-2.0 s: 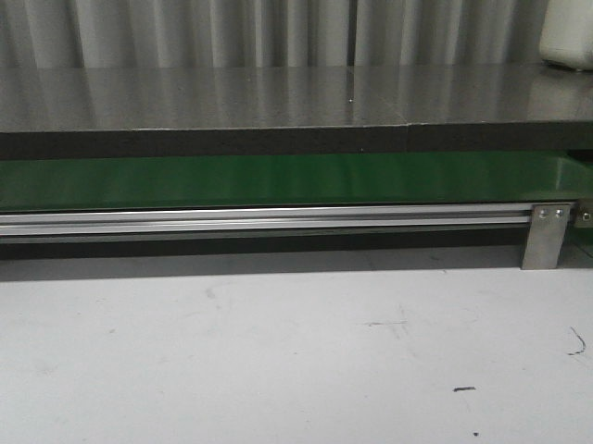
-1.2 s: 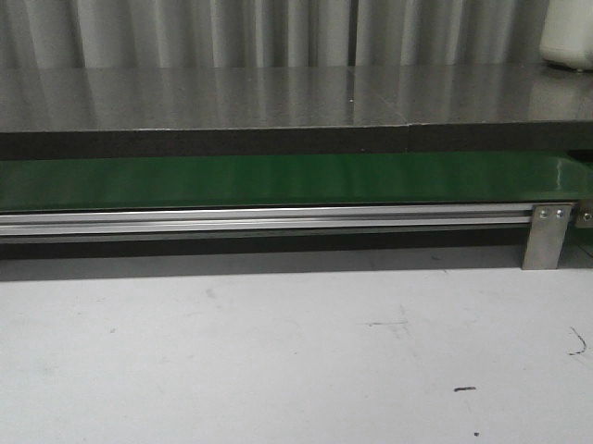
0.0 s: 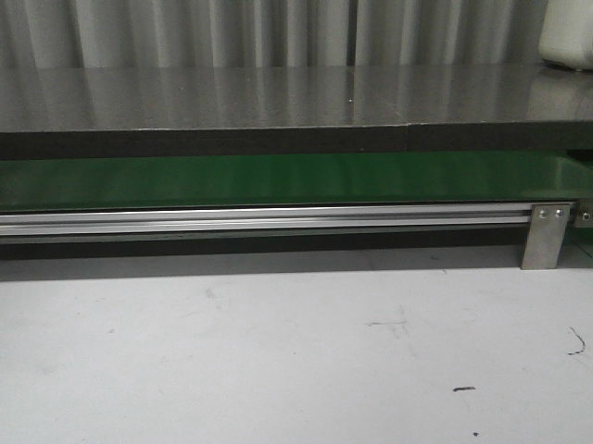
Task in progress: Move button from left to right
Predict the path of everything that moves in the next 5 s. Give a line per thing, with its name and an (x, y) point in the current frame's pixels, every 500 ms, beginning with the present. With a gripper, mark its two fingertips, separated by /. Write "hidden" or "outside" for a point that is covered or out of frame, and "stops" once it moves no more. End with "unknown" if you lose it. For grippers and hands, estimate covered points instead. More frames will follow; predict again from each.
black push button with orange cap: hidden hidden (13, 169) (42, 171) (73, 172) (109, 171) (145, 171) (181, 170) (217, 169) (252, 168) (288, 167)

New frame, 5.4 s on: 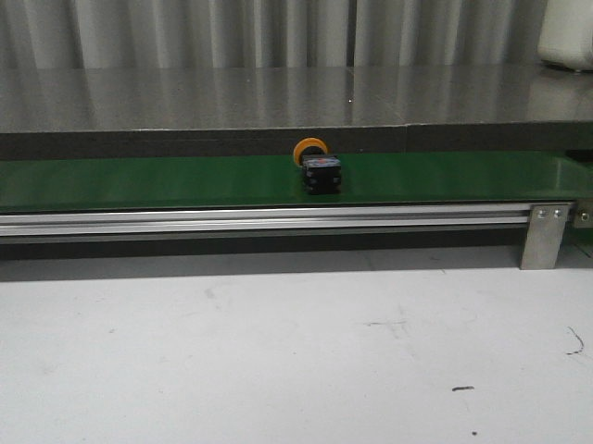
black push button with orange cap: (318, 166) (354, 166) (391, 165) (428, 163) (463, 163) (499, 162) (524, 160) (516, 158) hidden hidden hidden
black robot gripper: outside outside outside outside outside outside (487, 169)/(542, 166) (500, 170)/(526, 165) outside outside outside

